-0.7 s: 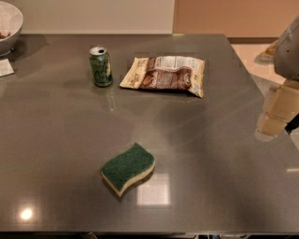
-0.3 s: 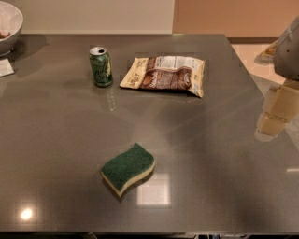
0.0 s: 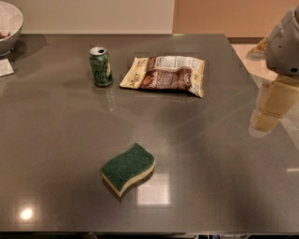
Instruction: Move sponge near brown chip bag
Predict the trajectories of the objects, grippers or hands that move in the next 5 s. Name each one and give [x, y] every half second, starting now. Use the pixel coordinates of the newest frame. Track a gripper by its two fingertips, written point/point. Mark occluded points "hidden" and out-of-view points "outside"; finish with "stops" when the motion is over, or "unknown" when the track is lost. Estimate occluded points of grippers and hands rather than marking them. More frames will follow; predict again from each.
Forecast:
green and yellow sponge: [128, 169] [128, 169] [128, 169] [128, 169] [128, 169] [128, 169] [128, 169] [127, 168] [129, 160] [136, 146] [146, 124]
robot gripper: [256, 133]/[248, 56] [231, 135]/[217, 61] [210, 148]/[187, 74] [193, 163]/[166, 90] [178, 174]/[150, 103] [165, 180]/[138, 112] [156, 182]/[130, 117] [146, 175]/[128, 134] [145, 165]/[133, 137] [150, 153]/[141, 126] [159, 130]/[153, 106]

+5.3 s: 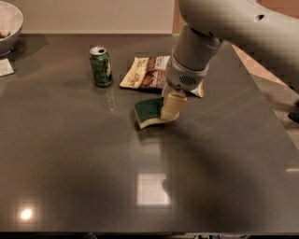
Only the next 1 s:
green and yellow sponge: [156, 112] [169, 102] [178, 95]
robot gripper: [166, 118]/[163, 97] [176, 108]/[176, 89] [184, 101]/[185, 83]

